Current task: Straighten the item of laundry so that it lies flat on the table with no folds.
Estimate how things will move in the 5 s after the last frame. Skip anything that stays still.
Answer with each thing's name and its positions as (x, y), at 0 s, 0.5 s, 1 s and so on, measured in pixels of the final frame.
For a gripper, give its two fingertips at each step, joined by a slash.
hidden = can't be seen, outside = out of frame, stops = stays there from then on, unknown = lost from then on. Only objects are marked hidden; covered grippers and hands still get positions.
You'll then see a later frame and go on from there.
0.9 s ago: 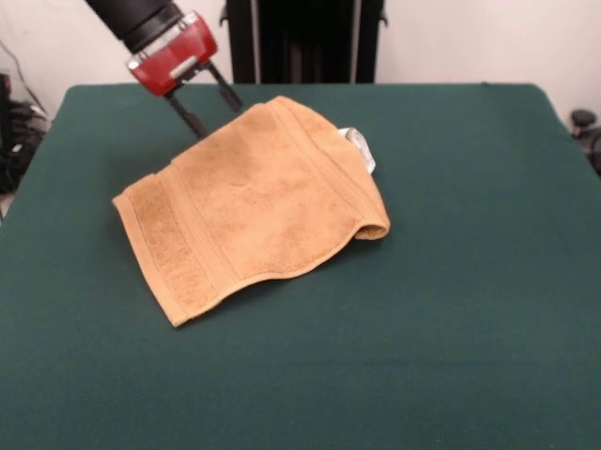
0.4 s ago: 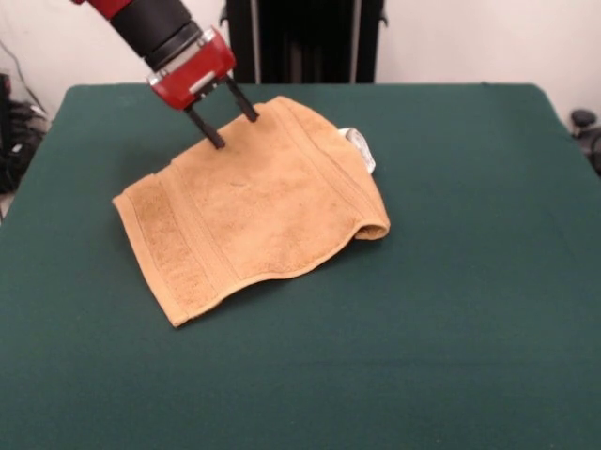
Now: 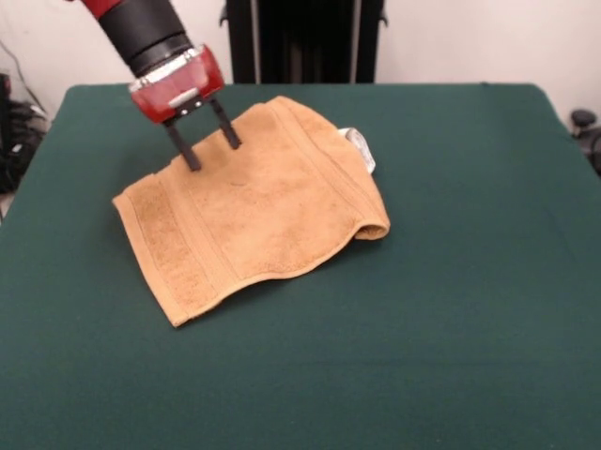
gripper: (234, 145)/(205, 162) (198, 160)/(161, 173) (241, 156)/(215, 175) (264, 129)/(242, 150) (225, 120)/(200, 141) (121, 87)/(89, 109) outside/(77, 5) outside (137, 75)/(104, 96) (144, 99)/(109, 114) (163, 96)/(129, 110)

